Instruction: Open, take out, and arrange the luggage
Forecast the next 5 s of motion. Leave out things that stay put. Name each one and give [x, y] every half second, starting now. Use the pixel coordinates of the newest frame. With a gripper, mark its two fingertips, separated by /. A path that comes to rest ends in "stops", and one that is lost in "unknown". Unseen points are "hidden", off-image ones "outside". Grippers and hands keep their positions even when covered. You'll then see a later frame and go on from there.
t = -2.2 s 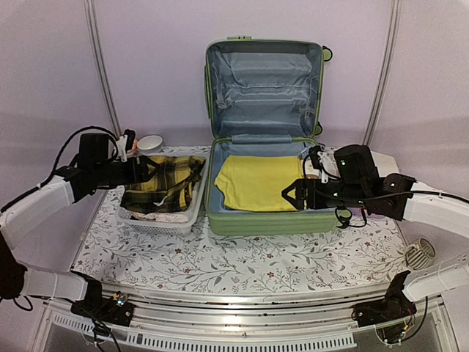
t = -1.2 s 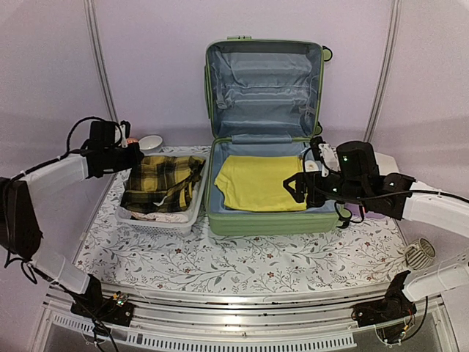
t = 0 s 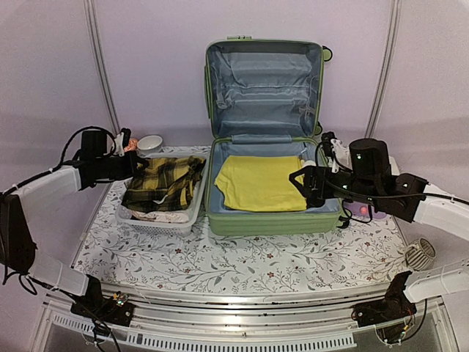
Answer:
robot's left gripper: [148, 164]/[148, 164] [167, 165]/[167, 165] [186, 178]/[186, 178] [183, 164]/[183, 164] [158, 156]/[161, 156] [130, 171]/[152, 166] [138, 168]/[155, 163] [161, 175]/[176, 174] [166, 178]/[182, 178] [165, 172]/[180, 174] [163, 172]/[177, 174]
robot's right gripper: [290, 177]/[316, 178] [292, 179]/[318, 180] [292, 183]/[317, 184] [293, 188]/[318, 188] [291, 193]/[317, 193] [289, 190]/[315, 191] [304, 173]/[326, 181] [303, 178]/[323, 182] [305, 175]/[326, 178] [348, 187]/[366, 193] [356, 193]/[372, 203]

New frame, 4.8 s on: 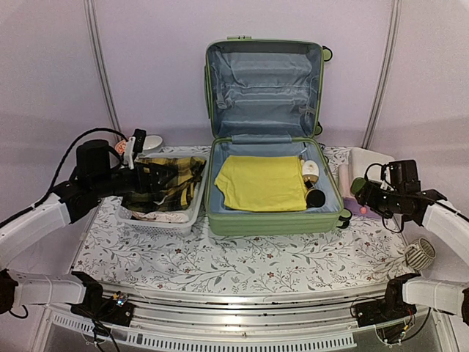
robot's left gripper: [162, 170]/[177, 172] [165, 173]/[179, 174] [165, 176]/[179, 179] [170, 179]/[184, 182] [175, 178]/[188, 182] stops
robot's right gripper: [356, 194]/[371, 203] [357, 195]/[373, 207] [354, 205]/[366, 219] [361, 202]/[370, 216] [363, 208]/[370, 223] [360, 214]/[364, 229] [361, 214]/[364, 228] [365, 207]/[367, 219] [362, 208]/[362, 218] [363, 201]/[363, 211] [363, 202]/[362, 209]

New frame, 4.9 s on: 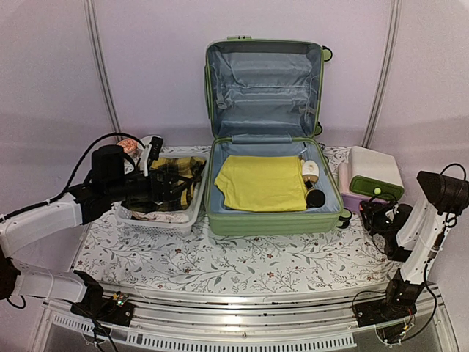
robot's left gripper: [179, 178]/[191, 182] [181, 181]/[194, 185] [191, 191]/[211, 196] [195, 187]/[217, 194] [188, 189]/[207, 196] [183, 186]/[204, 194] [201, 165]/[222, 169] [209, 166]/[229, 169] [221, 174]/[237, 177] [217, 175]/[234, 179] [215, 175]/[231, 179]
robot's right gripper: [363, 202]/[362, 209] [365, 204]/[365, 209] [366, 208]/[366, 214] [366, 207]/[367, 216] [369, 196]/[372, 214] [365, 178]/[372, 195] [329, 161]/[345, 173] [307, 164]/[327, 172] [290, 173]/[309, 178] [279, 173]/[299, 178] [281, 186]/[301, 190]

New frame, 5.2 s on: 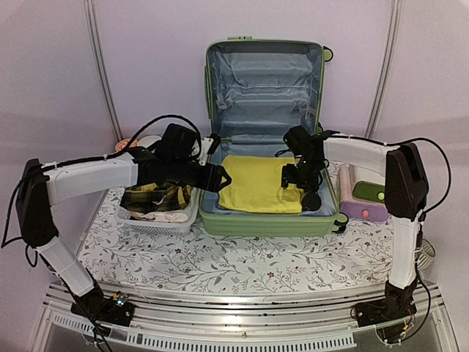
yellow folded garment: [259, 184] [259, 184] [255, 183] [256, 183] [257, 184] [257, 184] [254, 181] [252, 178] [266, 184] [273, 191] [279, 197]
round jar with black lid: [311, 202] [310, 203] [307, 201] [306, 201] [306, 202] [304, 202] [296, 202] [287, 200] hidden hidden hidden
robot's left gripper: [213, 177]/[230, 181] [211, 178]/[228, 183] [210, 175]/[227, 180] [210, 176]/[227, 181] [211, 177]/[227, 182] [211, 177]/[228, 182] [211, 177]/[227, 182] [211, 177]/[227, 182] [217, 178]/[233, 185] [248, 201]/[263, 231] [271, 206]/[284, 239]
robot's right gripper: [286, 187]/[306, 190] [280, 189]/[300, 193] [275, 175]/[278, 176] [275, 170]/[279, 172] [285, 183]/[302, 188] [277, 187]/[300, 192] [275, 182]/[278, 184] [270, 162]/[272, 164] [284, 168]/[287, 170] [302, 188]/[305, 190] [302, 195]/[305, 198]

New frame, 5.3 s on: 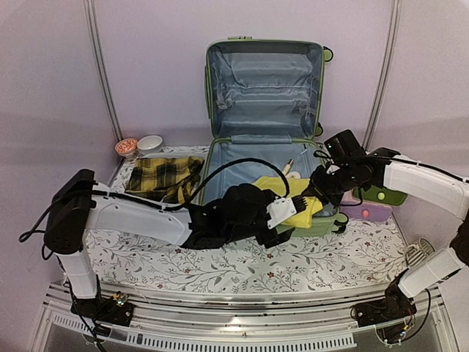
yellow folded garment: [282, 200] [286, 200] [288, 202] [284, 204] [280, 206] [273, 199] [246, 180] [200, 146] [166, 145] [166, 173] [171, 177]
robot's left gripper: [280, 200]/[292, 229] [287, 209]/[288, 212] [282, 208]/[284, 211] [282, 209]/[284, 213] [282, 211]/[284, 215] [280, 205]/[282, 208] [265, 176]/[267, 180] [211, 142]/[214, 145] [149, 158]/[152, 161] [164, 181]/[167, 183] [162, 185]/[176, 196]
robot's right gripper: [302, 196]/[305, 199] [303, 194]/[324, 216] [307, 192]/[322, 216] [298, 199]/[310, 225] [298, 202]/[303, 214] [297, 188]/[299, 191] [279, 152]/[281, 156] [228, 119]/[230, 122] [168, 130]/[168, 132] [177, 159]/[179, 161] [185, 150]/[191, 157]

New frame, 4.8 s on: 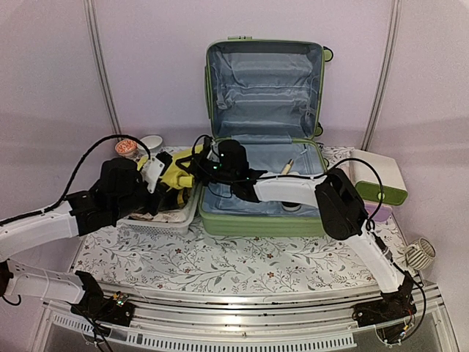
yellow folded garment: [169, 172] [172, 183] [170, 183] [170, 183] [166, 184] [163, 185] [160, 185] [157, 185] stops
white plastic basket: [159, 197] [159, 197] [159, 197] [159, 197] [157, 197] [154, 197] [152, 196] [149, 196] stops
robot's left gripper: [166, 184]/[169, 186] [145, 161]/[171, 173] [128, 170]/[143, 167] [170, 170]/[182, 167] [165, 188]/[167, 187] [146, 178]/[151, 176] [178, 179]/[181, 177] [149, 177]/[152, 175] [148, 169]/[156, 163] [173, 166]/[184, 164] [183, 174]/[197, 173]
robot's right gripper: [180, 161]/[182, 163] [204, 133]/[212, 141] [207, 132]/[220, 141] [258, 138]/[271, 142] [266, 158]/[279, 161] [270, 160]/[283, 164] [276, 162]/[289, 165] [308, 175]/[324, 178] [325, 184]/[342, 188] [315, 179]/[329, 182] [305, 183]/[311, 183]

